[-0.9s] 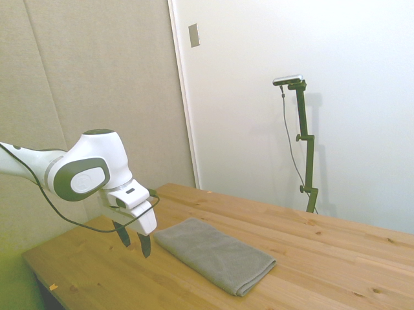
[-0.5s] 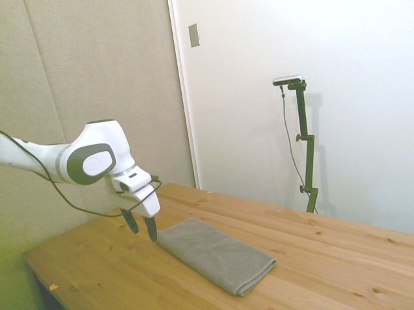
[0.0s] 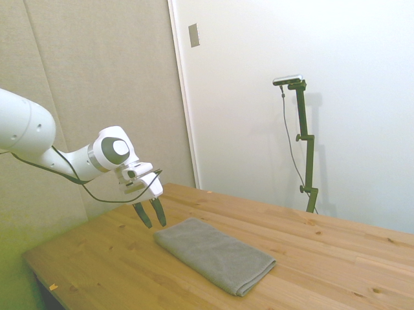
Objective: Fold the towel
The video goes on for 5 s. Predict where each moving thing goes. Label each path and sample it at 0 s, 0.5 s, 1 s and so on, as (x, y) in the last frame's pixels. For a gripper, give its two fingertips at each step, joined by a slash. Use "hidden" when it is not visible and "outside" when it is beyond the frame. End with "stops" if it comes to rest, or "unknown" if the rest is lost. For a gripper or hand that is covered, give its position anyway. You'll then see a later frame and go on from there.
gray towel: (215, 254) (215, 254) (215, 254) (215, 254) (215, 254) (215, 254) (215, 254) (213, 251) (211, 248) (217, 250) (230, 259)
gripper: (164, 224)/(151, 224) (169, 217)/(161, 225) (164, 218)/(156, 226) (167, 222)/(160, 231) (178, 225)/(171, 234) (180, 227)/(173, 235) (177, 232)/(174, 235) (172, 232)/(171, 233) (175, 214)/(175, 214) (207, 215)/(207, 215) (232, 242)/(232, 242)

